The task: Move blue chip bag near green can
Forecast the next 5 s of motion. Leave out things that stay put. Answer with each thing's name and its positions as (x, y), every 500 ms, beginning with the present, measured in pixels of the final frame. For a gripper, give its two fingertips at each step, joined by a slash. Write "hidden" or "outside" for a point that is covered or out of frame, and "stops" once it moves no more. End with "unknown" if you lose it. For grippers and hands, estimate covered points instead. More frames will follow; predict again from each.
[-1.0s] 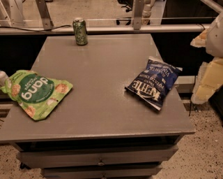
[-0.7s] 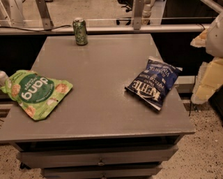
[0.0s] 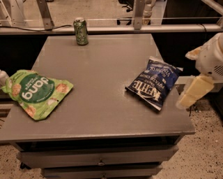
blue chip bag: (155, 83) (153, 81) (152, 79) (151, 75) (149, 71) (146, 64) (143, 59) (132, 50) (120, 42) (107, 44) (100, 45)
robot gripper: (179, 106)/(186, 56) (166, 101)/(174, 62) (153, 96)/(161, 69) (154, 89)/(159, 73) (155, 82)/(157, 77) (153, 74)/(155, 69) (152, 67)/(153, 63) (140, 57)/(141, 54) (128, 48)/(129, 45) (119, 43)/(120, 40) (111, 43)/(112, 40)

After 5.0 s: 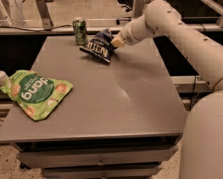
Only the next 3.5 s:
blue chip bag: (100, 45) (96, 44) (94, 43) (93, 42) (90, 43) stops
robot gripper: (111, 43)/(112, 40) (108, 41)/(108, 38) (106, 39)/(106, 37) (105, 39)/(105, 36) (101, 44)/(103, 36) (99, 50)/(103, 31) (103, 49)/(109, 29) (108, 48)/(114, 28)

